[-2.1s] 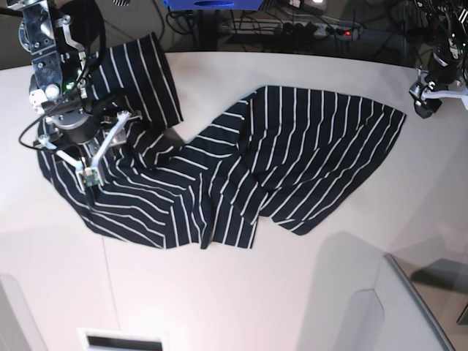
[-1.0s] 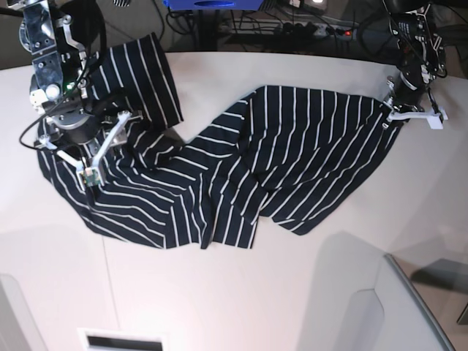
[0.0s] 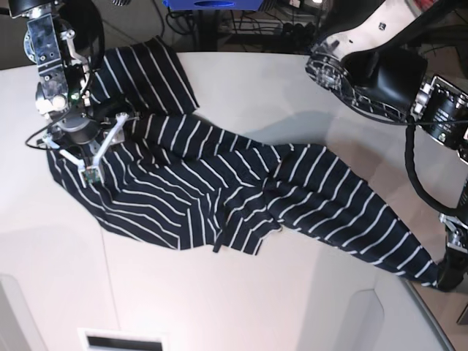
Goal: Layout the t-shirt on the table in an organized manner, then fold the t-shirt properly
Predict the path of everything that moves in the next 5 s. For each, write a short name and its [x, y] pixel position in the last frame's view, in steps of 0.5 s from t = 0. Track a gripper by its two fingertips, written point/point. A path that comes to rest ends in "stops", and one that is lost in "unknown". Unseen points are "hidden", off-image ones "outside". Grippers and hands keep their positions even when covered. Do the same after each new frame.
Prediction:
navy striped t-shirt: [223, 177] [232, 177] [230, 173] [230, 173] [230, 173] [230, 173] [217, 173] [199, 171] [195, 169] [205, 157] [217, 140]
robot's left gripper: [443, 283]/[443, 284] [389, 317]/[388, 318] [367, 318]/[366, 319] [403, 309]/[361, 326] [379, 210]/[379, 210] [388, 181]/[388, 181] [389, 153]/[389, 153] [396, 144]/[396, 144] [360, 183]/[359, 183] [390, 137]/[390, 137] [395, 127]/[395, 127]
robot's right gripper: [119, 151]/[95, 157] [123, 148]/[99, 154] [122, 149]/[98, 155] [122, 147]/[98, 153] [126, 175]/[101, 180] [124, 202]/[102, 206] [103, 178]/[97, 178] [66, 158]/[61, 157] [70, 157]/[65, 156] [68, 157]/[62, 155] [40, 157]/[35, 155]

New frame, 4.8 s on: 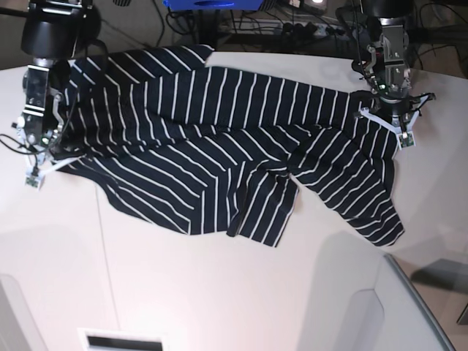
navy striped t-shirt: [219, 140] [214, 140] [217, 142] [220, 145] [218, 147] [211, 148] [211, 148] [211, 148] [200, 148] stops
robot's left gripper: [395, 125]/[395, 125] [394, 127]/[394, 127] [394, 126]/[394, 126] [394, 126]/[394, 126] [395, 122]/[395, 122] [408, 113]/[408, 113] [395, 153]/[395, 153] [392, 119]/[391, 119] [405, 90]/[405, 90] [399, 143]/[399, 143] [406, 108]/[406, 108]
robot's right gripper: [62, 158]/[57, 156] [43, 185]/[38, 184] [115, 198]/[110, 199] [149, 197]/[143, 199] [96, 213]/[91, 214] [77, 219]/[73, 219] [120, 236]/[116, 236] [111, 227]/[108, 227] [66, 222]/[63, 222] [78, 225]/[74, 225] [79, 227]/[76, 227]

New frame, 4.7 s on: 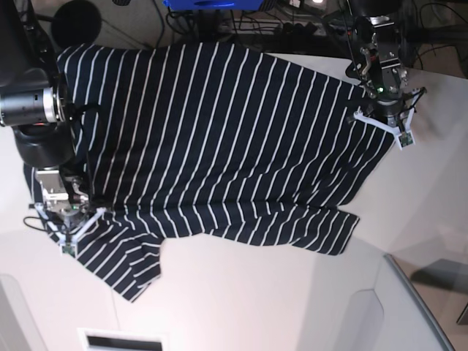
navy striped t-shirt: [197, 148] [201, 147] [204, 147] [206, 146] [206, 146] [206, 146] [206, 146] [206, 146] [206, 146] [211, 148] [214, 150]
robot's left gripper: [389, 125]/[389, 125] [411, 95]/[411, 95] [420, 119]/[420, 119] [372, 177]/[372, 177] [415, 164]/[398, 181] [398, 176]/[386, 196] [382, 191]/[366, 212] [377, 197]/[358, 216] [360, 209]/[360, 210] [353, 267]/[353, 267] [351, 300]/[350, 300]
robot's right gripper: [79, 225]/[75, 225] [82, 239]/[78, 238] [90, 253]/[89, 253] [172, 151]/[172, 151] [182, 127]/[181, 127] [175, 122]/[175, 122] [174, 119]/[174, 119] [167, 119]/[167, 119] [164, 115]/[163, 116] stops

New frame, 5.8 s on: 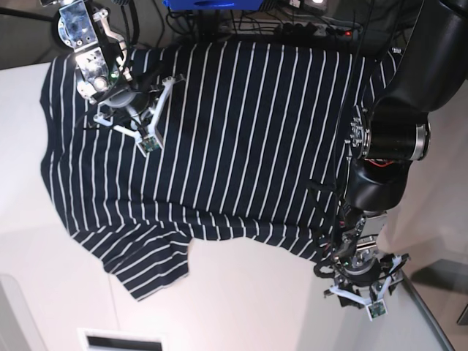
navy striped t-shirt: [219, 152] [219, 152] [219, 152] [219, 152] [222, 151] [225, 154] [228, 156] [228, 156] [227, 160] [224, 163] [222, 163]
robot's left gripper: [386, 292]/[362, 301] [354, 214]/[354, 214] [366, 134]/[366, 134] [386, 110]/[386, 110] [398, 90]/[398, 90] [402, 87]/[402, 87] [405, 162]/[405, 162] [375, 187]/[375, 187] [383, 186]/[382, 186] [393, 190]/[393, 190] [385, 225]/[385, 225]
robot's right gripper: [163, 120]/[162, 120] [144, 210]/[144, 210] [191, 223]/[191, 223] [191, 230]/[191, 231] [172, 229]/[172, 229] [135, 254]/[135, 254] [99, 270]/[99, 270] [106, 186]/[106, 186] [98, 181]/[98, 181] [95, 202]/[95, 202] [63, 239]/[62, 239]

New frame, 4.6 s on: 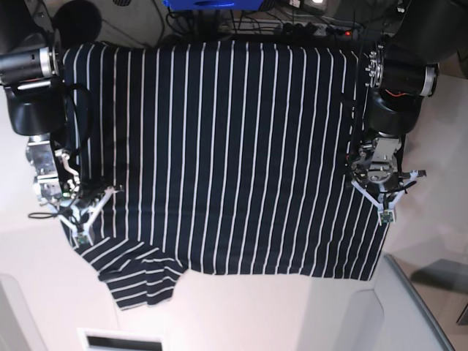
navy striped t-shirt: [224, 163] [222, 164] [221, 165] [219, 167] [216, 170] [200, 184] [197, 187] stops
robot's left gripper: [392, 192]/[392, 192] [381, 222]/[381, 222] [379, 149]/[379, 149] [381, 134]/[381, 134] [372, 171]/[372, 171] [362, 201]/[362, 201] [362, 211]/[362, 211] [371, 207]/[371, 207] [451, 135]/[451, 135] [449, 105]/[437, 118] [436, 114]/[423, 124]
robot's right gripper: [95, 205]/[94, 205] [63, 236]/[62, 236] [69, 148]/[68, 148] [80, 137]/[79, 137] [74, 152]/[73, 152] [62, 184]/[62, 184] [63, 194]/[63, 194] [23, 181]/[19, 181] [15, 142]/outside [42, 112]/[21, 96] [68, 115]/[48, 100]

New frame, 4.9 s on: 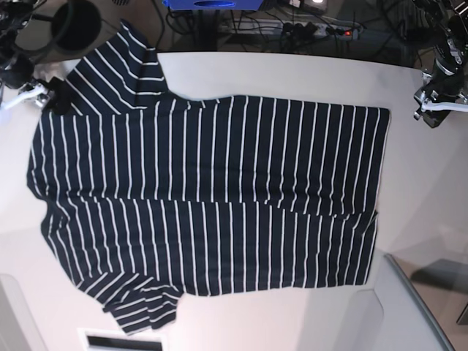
navy striped t-shirt: [197, 187] [197, 187] [197, 187] [197, 187] [197, 187] [197, 187] [197, 187] [196, 183] [198, 177] [199, 173] [201, 169]
robot's left gripper: [441, 110]/[429, 122] [428, 100]/[415, 110] [427, 101]/[415, 111] [417, 102]/[398, 112] [413, 89]/[400, 103] [399, 111]/[385, 125] [382, 121]/[367, 134] [373, 120]/[372, 121] [380, 94]/[379, 95] [383, 83]/[382, 84] [407, 68]/[406, 69]
robot's right gripper: [66, 114]/[47, 99] [80, 111]/[58, 100] [84, 122]/[65, 110] [82, 106]/[82, 105] [83, 104]/[82, 104] [82, 103]/[82, 103] [82, 103]/[81, 103] [77, 102]/[76, 102] [57, 94]/[56, 94] [53, 94]/[53, 94] [61, 88]/[61, 88]

